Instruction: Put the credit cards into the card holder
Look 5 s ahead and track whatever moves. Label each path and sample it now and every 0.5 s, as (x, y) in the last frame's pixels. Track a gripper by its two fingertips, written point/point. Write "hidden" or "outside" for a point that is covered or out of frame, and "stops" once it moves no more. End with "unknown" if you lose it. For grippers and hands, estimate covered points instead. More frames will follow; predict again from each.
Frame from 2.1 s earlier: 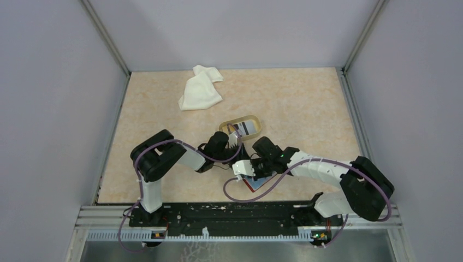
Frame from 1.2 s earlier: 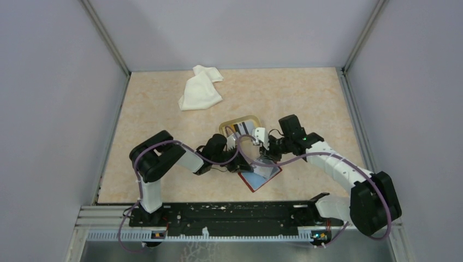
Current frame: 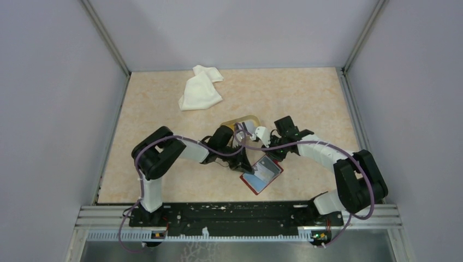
robot's left gripper: (254, 173)/(254, 173) (254, 172)/(254, 172) (255, 171)/(255, 171) (255, 172)/(255, 172) (252, 174)/(252, 174) (251, 174)/(251, 174) (253, 177)/(253, 177) (252, 177)/(254, 176) (248, 178)/(253, 176) (250, 181)/(252, 181) (256, 189)/(256, 189)
robot's right gripper: (271, 158)/(273, 154) (271, 158)/(272, 155) (269, 159)/(271, 156) (268, 159)/(269, 156) (265, 160)/(266, 157) (263, 159)/(264, 156) (262, 159)/(263, 156) (261, 159)/(263, 156) (261, 157)/(262, 155) (259, 156)/(260, 152) (268, 160)/(268, 158)

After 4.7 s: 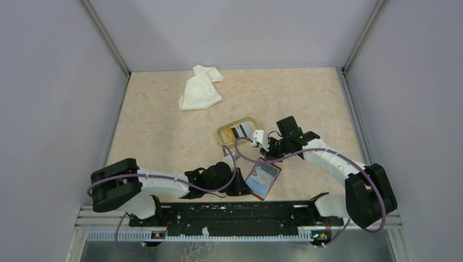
robot's left gripper: (252, 191)/(252, 191) (257, 186)/(257, 186) (259, 181)/(259, 181) (258, 177)/(258, 177) (255, 182)/(256, 182) (258, 177)/(259, 177) (261, 173)/(263, 172) (259, 176)/(261, 175) (254, 181)/(255, 181) (258, 182)/(258, 182) (252, 181)/(253, 181)
robot's right gripper: (265, 158)/(266, 156) (268, 159)/(269, 158) (268, 160)/(269, 158) (268, 160)/(268, 159) (268, 161)/(268, 159) (268, 161)/(268, 160) (268, 161)/(268, 159) (269, 162)/(269, 160) (264, 179)/(264, 179) (268, 178)/(267, 178) (266, 176)/(266, 175)

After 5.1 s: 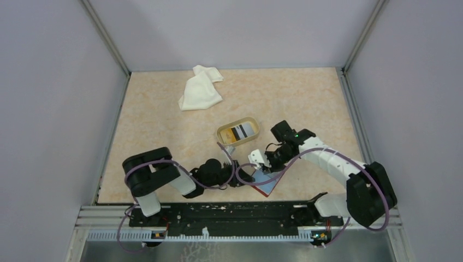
red card holder: (267, 177) (267, 177) (267, 175) (268, 175) (268, 175) (264, 169) stops
robot's left gripper: (253, 179)/(254, 179) (233, 162)/(243, 168) (227, 177)/(234, 177) (239, 188)/(249, 185) (252, 189)/(259, 183) (246, 174)/(253, 168) (234, 168)/(245, 167) (228, 180)/(238, 178) (236, 178)/(245, 176) (243, 175)/(253, 173) (251, 175)/(258, 175)
robot's right gripper: (264, 174)/(264, 172) (263, 159)/(263, 145) (280, 153)/(284, 140) (286, 161)/(287, 154) (285, 166)/(286, 162) (280, 168)/(281, 164) (278, 163)/(280, 157) (275, 165)/(277, 157) (279, 166)/(280, 162) stops

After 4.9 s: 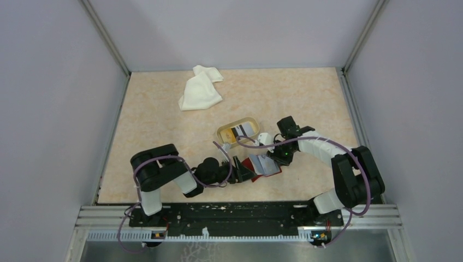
red card holder: (262, 167) (263, 166) (266, 164) (269, 162) (270, 162) (270, 161) (271, 160) (273, 159) (270, 164) (266, 170) (264, 173)
robot's left gripper: (250, 175)/(257, 174) (255, 173)/(260, 174) (260, 171)/(265, 174) (268, 163)/(272, 167) (267, 160)/(273, 163) (267, 162)/(271, 164) (268, 161)/(271, 162) (270, 161)/(270, 161) (268, 170)/(269, 170) (262, 171)/(264, 172) (250, 170)/(254, 172)
robot's right gripper: (279, 165)/(280, 162) (279, 165)/(279, 162) (278, 165)/(279, 161) (277, 161)/(279, 157) (277, 159)/(282, 151) (276, 160)/(280, 153) (280, 153)/(281, 152) (279, 149)/(279, 149) (268, 153)/(268, 153) (261, 161)/(261, 160) (261, 163)/(261, 163)

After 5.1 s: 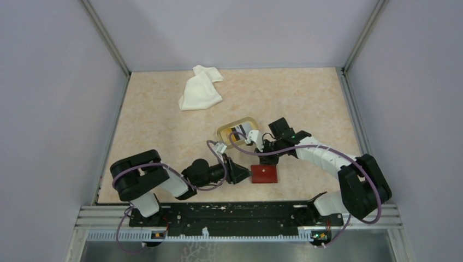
robot's left gripper: (249, 169)/(252, 172) (254, 171)/(256, 172) (257, 172)/(257, 172) stops
robot's right gripper: (260, 163)/(260, 163) (261, 165)/(261, 164) (261, 165)/(262, 164) (264, 165)/(265, 158) (265, 167)/(266, 162) (265, 164)/(265, 164) (266, 165)/(266, 165) (266, 171)/(266, 171) (266, 172)/(266, 172) stops

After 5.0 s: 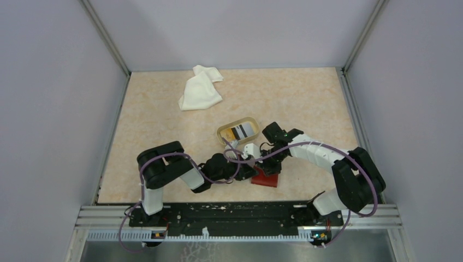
robot's right gripper: (266, 175)/(266, 175) (266, 175)/(266, 175) (267, 175)/(267, 175) (267, 175)/(267, 175) (265, 167)/(265, 164) (267, 173)/(266, 169) stops

